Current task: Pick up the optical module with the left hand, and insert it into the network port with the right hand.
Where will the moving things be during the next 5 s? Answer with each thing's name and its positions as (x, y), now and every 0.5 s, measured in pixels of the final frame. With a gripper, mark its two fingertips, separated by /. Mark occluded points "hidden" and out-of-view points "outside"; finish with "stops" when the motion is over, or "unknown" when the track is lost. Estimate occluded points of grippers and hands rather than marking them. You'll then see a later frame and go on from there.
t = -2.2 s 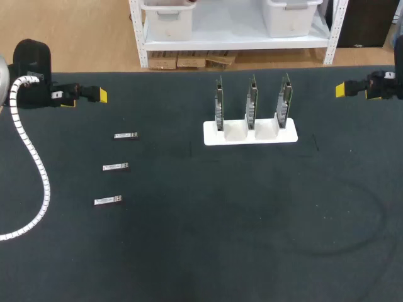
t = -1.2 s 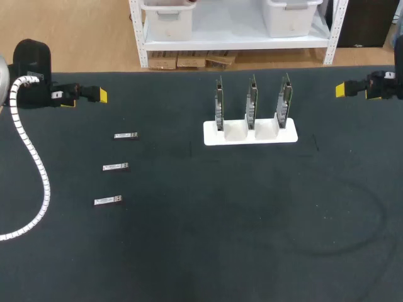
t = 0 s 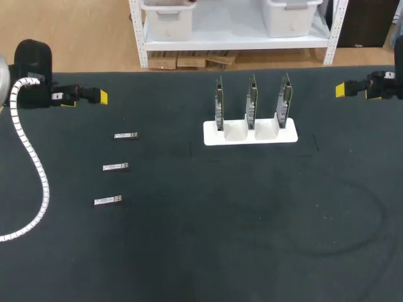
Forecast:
robot's left gripper: (74, 103)/(104, 101) (71, 95)/(95, 111) (97, 103)/(107, 130) (102, 99)/(109, 124) (110, 105)/(108, 135) (112, 111)/(109, 142) (120, 114)/(115, 142) (122, 120)/(118, 149) (123, 123)/(120, 152) stops

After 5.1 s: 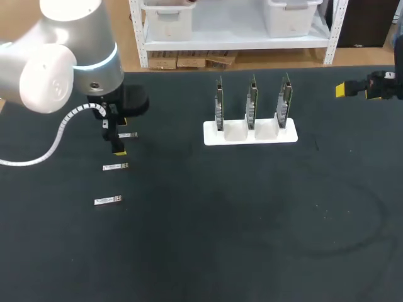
silver optical module: (126, 136) (126, 136) (126, 136) (126, 136) (127, 138) (132, 133) (128, 89) (126, 68) (148, 64) (170, 61) (189, 58)
robot's left gripper: (123, 125)/(122, 153) (122, 128)/(121, 154) (122, 128)/(121, 154) (121, 128)/(121, 154) (122, 136)/(122, 148) (127, 135)/(127, 139) (124, 93)/(125, 96) (123, 74)/(124, 77) (127, 73)/(128, 76) (166, 64)/(167, 68) (190, 64)/(191, 67)

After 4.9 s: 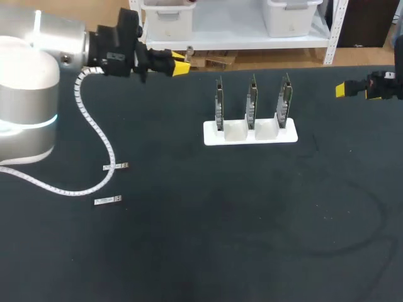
silver optical module: (188, 58) (196, 57) (204, 57) (209, 60) (215, 62) (218, 64) (221, 66) stops
robot's left gripper: (186, 63)/(187, 67) (200, 66)/(201, 69) (204, 62)/(204, 66) (207, 65)/(208, 68) (214, 68)/(214, 71) (221, 70)/(222, 73) (221, 73)/(222, 76) stops

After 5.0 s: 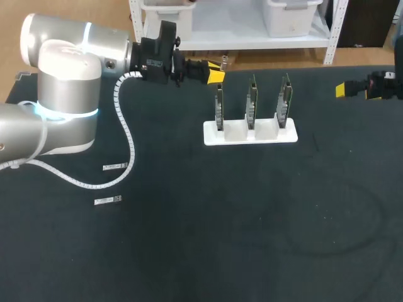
robot's right gripper: (339, 93)/(366, 96) (321, 77)/(347, 67) (304, 77)/(326, 61) (290, 74)/(307, 51) (270, 69)/(280, 44) (261, 71)/(266, 44) (241, 65)/(241, 41) (234, 70)/(230, 50) (230, 70)/(226, 51) (228, 74)/(225, 54) (224, 74)/(220, 54)

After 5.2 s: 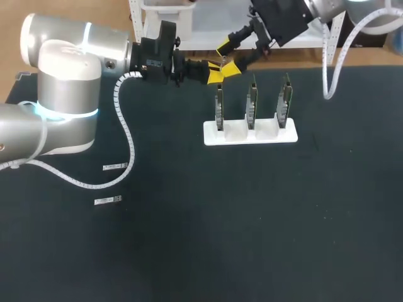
silver optical module: (223, 66) (222, 66) (222, 67) (225, 68) (229, 69) (229, 70) (230, 71) (230, 71) (226, 73) (222, 73) (221, 73)
robot's left gripper: (222, 73)/(222, 76) (222, 73)/(222, 76) (221, 71)/(223, 78) (221, 62)/(225, 84) (203, 61)/(206, 84) (206, 71)/(209, 94) stops
robot's right gripper: (223, 72)/(219, 53) (221, 64)/(220, 59) (221, 62)/(221, 59) (226, 60)/(225, 57) (229, 62)/(229, 59) (230, 62)/(229, 59) (229, 62)/(228, 59) (230, 64)/(229, 60) (226, 67)/(225, 64) (222, 66)/(220, 62) (221, 66)/(219, 62)

